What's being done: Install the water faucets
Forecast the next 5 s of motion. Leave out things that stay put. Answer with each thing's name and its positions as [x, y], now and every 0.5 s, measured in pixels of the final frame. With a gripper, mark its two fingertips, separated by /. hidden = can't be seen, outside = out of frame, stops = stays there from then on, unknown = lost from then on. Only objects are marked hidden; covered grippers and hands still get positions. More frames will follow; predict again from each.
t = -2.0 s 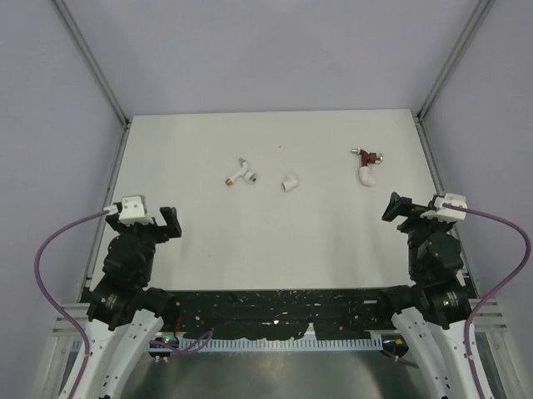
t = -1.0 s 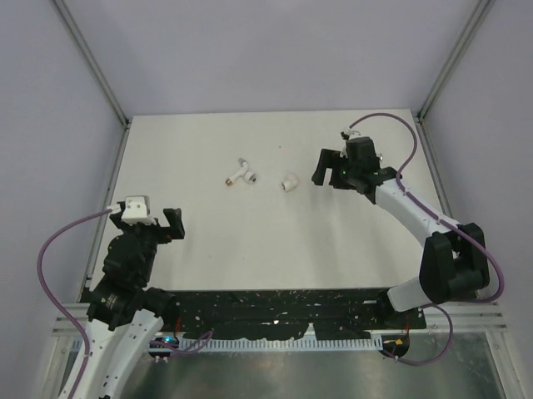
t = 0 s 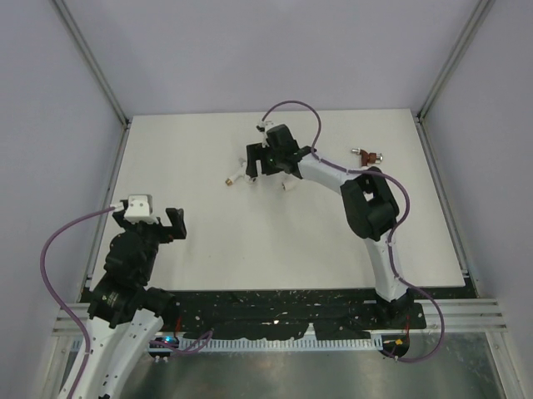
white faucet with chrome knob: [242, 172] [242, 172] [242, 178] [256, 206] [252, 208] [245, 218] [240, 221] [228, 218] [219, 217] [218, 212] [218, 208]
left gripper: [170, 209]/[122, 202] [171, 209]/[123, 201] [175, 208]/[127, 200] [211, 217]/[187, 205] [239, 223]/[207, 198] [244, 213]/[209, 190] [241, 202]/[229, 198] [223, 199]/[219, 201] [210, 199]/[206, 201] [206, 194]/[203, 198] [206, 192]/[203, 196]
right gripper: [250, 176]/[266, 174] [247, 179]/[258, 177] [249, 189]/[257, 186] [265, 216]/[273, 218] [260, 219]/[268, 207] [253, 228]/[263, 214] [251, 229]/[261, 218] [248, 220]/[266, 236] [226, 233]/[245, 220] [216, 238]/[232, 222] [212, 234]/[226, 222]

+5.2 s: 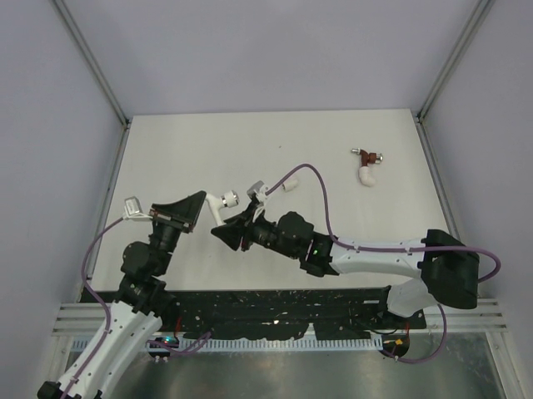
white faucet with chrome knob: [218, 208] [233, 207] [243, 220] [241, 221] [239, 223] [232, 216] [224, 209] [210, 203] [200, 202] [195, 201] [193, 201]
white elbow pipe fitting: [290, 182] [290, 182] [290, 182] [290, 182] [290, 182] hidden hidden [290, 182] [290, 182] [291, 193] [292, 210]
left gripper: [206, 191]/[203, 195] [213, 207]/[198, 203] [227, 230]/[209, 207] [243, 236]/[235, 213] [248, 238]/[237, 217] [242, 228]/[232, 212] [236, 217]/[228, 207] [221, 209]/[212, 201] [212, 207]/[200, 201] [208, 205]/[196, 199] [205, 204]/[193, 199]
right gripper: [212, 231]/[225, 221] [234, 230]/[244, 220] [254, 241]/[259, 226] [253, 240]/[256, 224] [252, 242]/[254, 227] [253, 232]/[266, 231] [254, 222]/[278, 234] [274, 200]/[292, 206] [285, 184]/[300, 183] [286, 186]/[301, 186] [289, 200]/[304, 199]

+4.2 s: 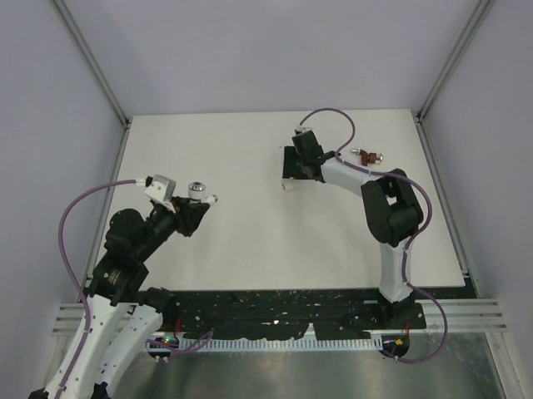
white faucet with chrome knob: [197, 201] [194, 201] [192, 201] [191, 200] [191, 200] [191, 200] [191, 200] [191, 200] [192, 200] [202, 204] [219, 211]
white elbow pipe fitting: [290, 182] [291, 200] [293, 218] [294, 230] [294, 230] [294, 230] [294, 230] hidden hidden hidden hidden
left gripper: [209, 205]/[197, 199] [207, 205]/[195, 199] [204, 204]/[192, 199] [202, 204]/[190, 199] [202, 204]/[190, 199] [202, 204]/[190, 199] [203, 204]/[191, 199] [204, 204]/[191, 199] [204, 204]/[191, 199] [214, 207]/[203, 203] [231, 214]/[224, 210]
right gripper: [285, 178]/[300, 179] [288, 192]/[303, 191] [290, 206]/[305, 204] [294, 217]/[309, 213] [299, 219]/[315, 212] [311, 234]/[289, 217] [311, 238]/[287, 227] [308, 238]/[287, 229] [305, 238]/[287, 231] [298, 234]/[286, 225] [287, 226]/[284, 212]

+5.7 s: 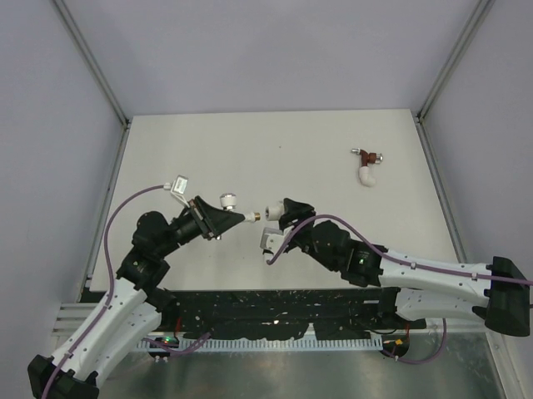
white faucet with chrome knob: [232, 215] [237, 208] [238, 189] [243, 172] [245, 173] [246, 173] [252, 170] [252, 171] [252, 172] [251, 178] [249, 198]
white elbow pipe fitting: [276, 212] [278, 204] [282, 186] [286, 173] [286, 173] [287, 172] [291, 170] [292, 169] [293, 171] [290, 177] [285, 194]
left gripper: [245, 218]/[241, 214] [250, 210]/[246, 207] [252, 191]/[248, 187] [258, 174]/[253, 170] [260, 175]/[255, 171] [261, 174]/[256, 171] [265, 174]/[261, 169] [266, 173]/[261, 169] [266, 176]/[261, 171] [265, 187]/[255, 177] [259, 209]/[251, 194]
right gripper: [281, 219]/[285, 199] [283, 211]/[289, 193] [286, 194]/[295, 177] [289, 182]/[299, 165] [289, 181]/[298, 164] [290, 180]/[299, 163] [295, 178]/[304, 159] [296, 177]/[306, 159] [296, 179]/[306, 160] [294, 186]/[301, 163] [290, 204]/[292, 179]

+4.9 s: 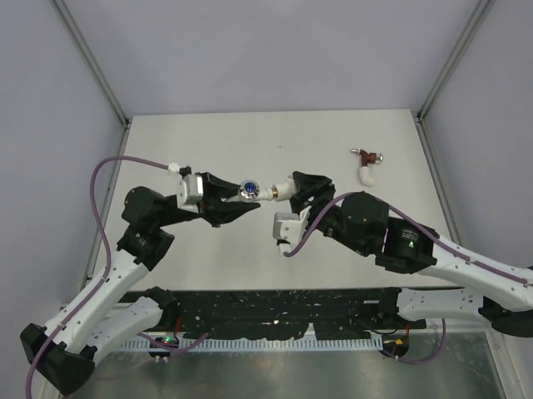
white faucet with chrome knob: [249, 194] [247, 221] [244, 231] [243, 223] [233, 206] [224, 191] [231, 196] [230, 195] [226, 195] [222, 203] [219, 204]
white elbow pipe fitting: [286, 190] [281, 217] [272, 228] hidden [267, 204] [264, 189] [272, 199] [272, 199] [270, 200] [263, 201] [261, 201]
left gripper: [260, 204]/[251, 190] [256, 228]/[253, 213] [254, 238]/[253, 223] [255, 230]/[246, 217] [247, 212]/[237, 203] [238, 195]/[233, 190] [244, 201]/[239, 196] [243, 201]/[237, 195] [239, 203]/[232, 195] [235, 210]/[226, 198] [234, 209]/[225, 199]
right gripper: [291, 199]/[294, 174] [285, 226]/[284, 204] [277, 239]/[278, 212] [276, 237]/[273, 208] [265, 228]/[264, 191] [274, 212]/[283, 177] [270, 208]/[278, 176] [264, 210]/[268, 184] [258, 211]/[258, 190] [252, 209]/[254, 192] [255, 210]/[259, 189]

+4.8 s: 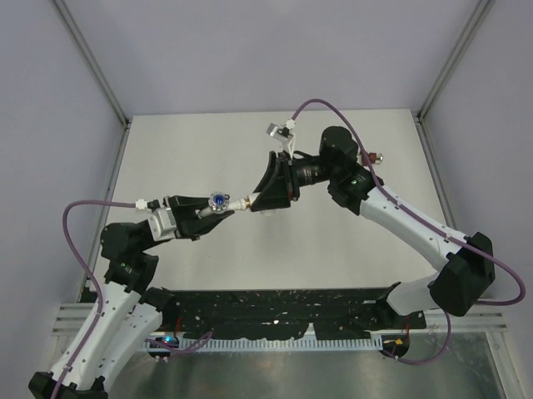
white faucet with chrome knob: [221, 205] [216, 200] [229, 197] [236, 196] [236, 197] [235, 193] [226, 194] [224, 198] [217, 195] [219, 195] [225, 196]
white elbow pipe fitting: [262, 203] [258, 197] [271, 198] [278, 200] [278, 202] [277, 198] [266, 193] [263, 191] [260, 189] [262, 189] [267, 192]
left gripper: [235, 212]/[225, 199] [232, 204]/[224, 197] [244, 198]/[238, 194] [249, 198]/[244, 193] [250, 199]/[245, 194] [248, 196]/[243, 192] [238, 202]/[230, 191] [236, 208]/[227, 195] [233, 204]/[225, 193] [236, 200]/[229, 192] [241, 198]/[235, 193]
right gripper: [251, 209]/[253, 193] [265, 211]/[271, 180] [277, 215]/[285, 179] [277, 217]/[282, 184] [272, 215]/[275, 188] [268, 209]/[270, 187] [256, 207]/[260, 186] [253, 208]/[259, 187] [268, 201]/[278, 174] [271, 205]/[280, 173] [269, 214]/[273, 179]

